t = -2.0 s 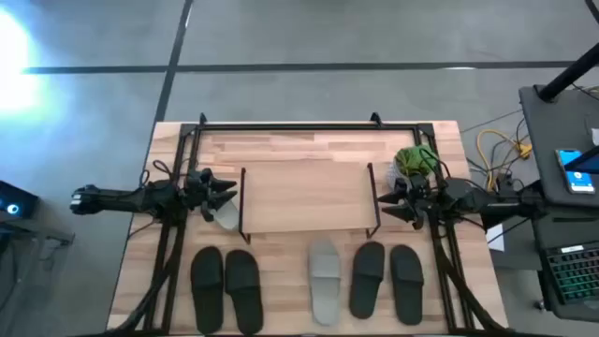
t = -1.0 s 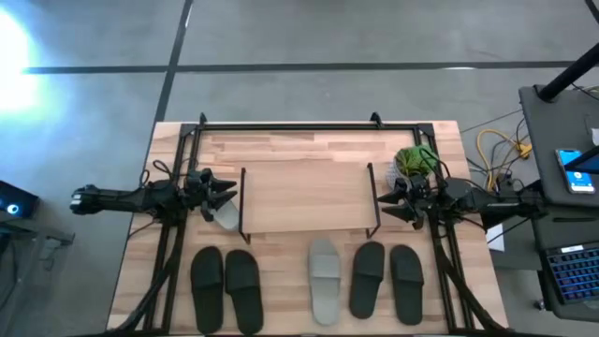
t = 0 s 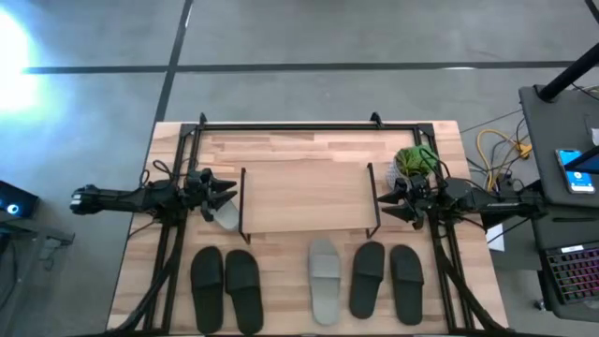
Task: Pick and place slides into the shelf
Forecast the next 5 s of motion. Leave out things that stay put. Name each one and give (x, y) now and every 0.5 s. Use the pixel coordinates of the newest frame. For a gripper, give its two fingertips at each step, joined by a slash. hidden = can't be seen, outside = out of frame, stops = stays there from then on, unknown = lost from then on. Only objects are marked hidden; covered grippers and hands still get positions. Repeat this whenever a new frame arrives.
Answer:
robot's right gripper: (381, 210)/(377, 201) (381, 210)/(377, 201) (381, 210)/(377, 201) (381, 210)/(377, 201) (381, 210)/(377, 201) (381, 210)/(377, 201) (381, 207)/(377, 198) (434, 220)/(419, 206) (404, 233)/(392, 220) (410, 279)/(403, 266) (397, 302)/(401, 287)

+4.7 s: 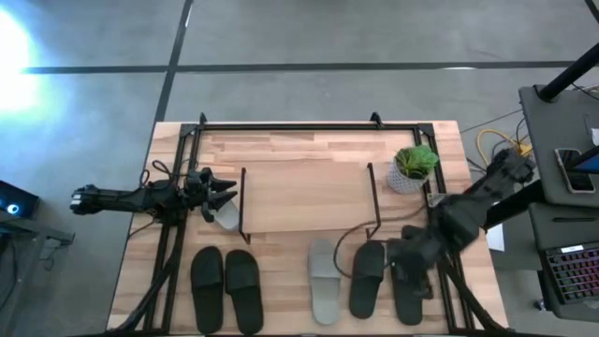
robot's left gripper: (237, 185)/(238, 194) (237, 187)/(237, 194) (236, 186)/(234, 190) (236, 185)/(234, 189) (231, 179)/(227, 183) (225, 178)/(220, 183) (227, 183)/(222, 190) (217, 176)/(209, 185) (258, 191)/(258, 204) (253, 211)/(254, 226) (261, 264)/(259, 277)
robot's right gripper: (403, 285)/(403, 270) (388, 314)/(392, 298) (370, 313)/(380, 304) (356, 311)/(366, 302) (352, 304)/(362, 297) (344, 302)/(353, 291) (345, 313)/(353, 300) (339, 306)/(348, 294) (330, 284)/(341, 274) (340, 280)/(350, 269) (348, 298)/(352, 282)

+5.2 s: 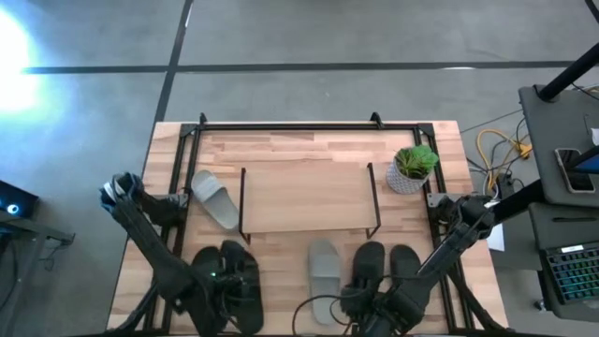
light gray slide sandal: (325, 282) (325, 282) (324, 282) (322, 279) (315, 268) (300, 253) stops
robot's left gripper: (257, 267)/(255, 280) (219, 278)/(222, 291) (210, 280)/(211, 293) (208, 276)/(210, 288) (207, 274)/(209, 286) (207, 274)/(210, 286) (207, 273)/(210, 285) (206, 273)/(210, 285) (212, 263)/(217, 274) (234, 267)/(237, 279) (238, 257)/(241, 269)
robot's right gripper: (344, 304)/(346, 287) (329, 301)/(330, 286) (326, 285)/(328, 271) (325, 276)/(325, 266) (312, 259)/(312, 259) (300, 239)/(300, 239) (298, 248)/(300, 242) (298, 273)/(301, 260) (315, 278)/(322, 267) (333, 288)/(333, 288) (352, 275)/(352, 275)

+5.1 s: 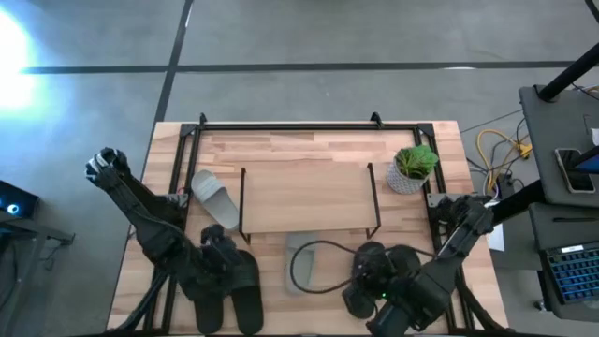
robot's left gripper: (241, 261)/(243, 274) (213, 261)/(214, 273) (194, 285)/(197, 298) (201, 278)/(205, 289) (202, 268)/(207, 278) (199, 276)/(201, 283) (198, 274)/(202, 283) (191, 278)/(193, 290) (205, 279)/(208, 292) (257, 273)/(257, 274) (267, 275)/(267, 275)
robot's right gripper: (355, 272)/(355, 272) (366, 279)/(369, 277) (362, 277)/(375, 267) (362, 277)/(376, 266) (363, 278)/(378, 268) (363, 278)/(378, 268) (363, 278)/(377, 268) (363, 278)/(377, 268) (363, 278)/(377, 268) (366, 280)/(372, 275) (372, 281)/(372, 281)

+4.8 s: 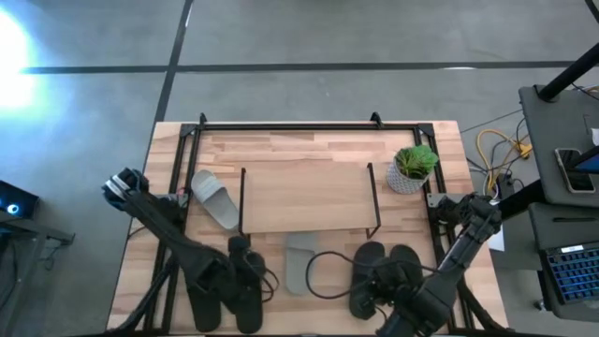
black slide sandal: (245, 290) (239, 291) (234, 292) stops
wooden shelf with black legs: (309, 198) (309, 198) (309, 198) (309, 198) (309, 198) (310, 197) (311, 196) (314, 192) (318, 187) (321, 184) (322, 183)
robot's left gripper: (265, 272)/(266, 273) (262, 280)/(262, 281) (250, 285)/(250, 285) (214, 242)/(216, 247) (202, 218)/(210, 228) (200, 202)/(206, 212) (203, 208)/(209, 218) (205, 192)/(210, 198) (206, 189)/(211, 195) (208, 190)/(210, 192) (213, 191)/(213, 191)
robot's right gripper: (370, 281)/(371, 280) (372, 280)/(372, 280) (373, 279)/(373, 279) (372, 279)/(375, 276) (374, 278)/(385, 270) (374, 272)/(386, 266) (368, 264)/(381, 259) stops

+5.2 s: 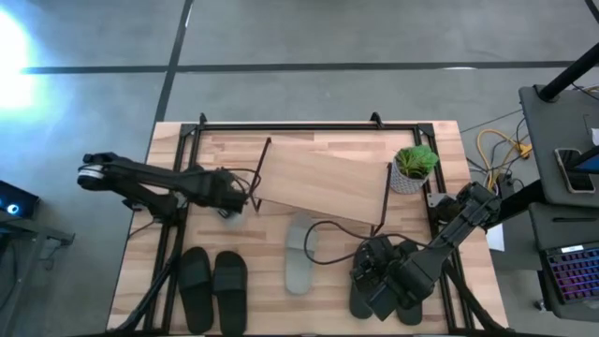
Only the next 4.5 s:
light gray slide sandal: (221, 198) (237, 180) (267, 177) (277, 196) (258, 264) (269, 265) (276, 258) (278, 252) stops
robot's left gripper: (216, 188)/(216, 188) (228, 163)/(228, 163) (268, 161)/(268, 161) (281, 175)/(281, 175) (262, 245)/(262, 245) (265, 249)/(265, 249) (271, 242)/(271, 242) (271, 234)/(273, 243) (265, 239)/(268, 254) (240, 215)/(248, 230)
robot's right gripper: (366, 262)/(378, 255) (366, 262)/(378, 256) (370, 267)/(382, 261) (384, 284)/(397, 280) (385, 285)/(398, 281) (387, 289)/(400, 283) (388, 291)/(400, 285) (386, 290)/(398, 284) (386, 290)/(398, 284) (378, 292)/(389, 286)

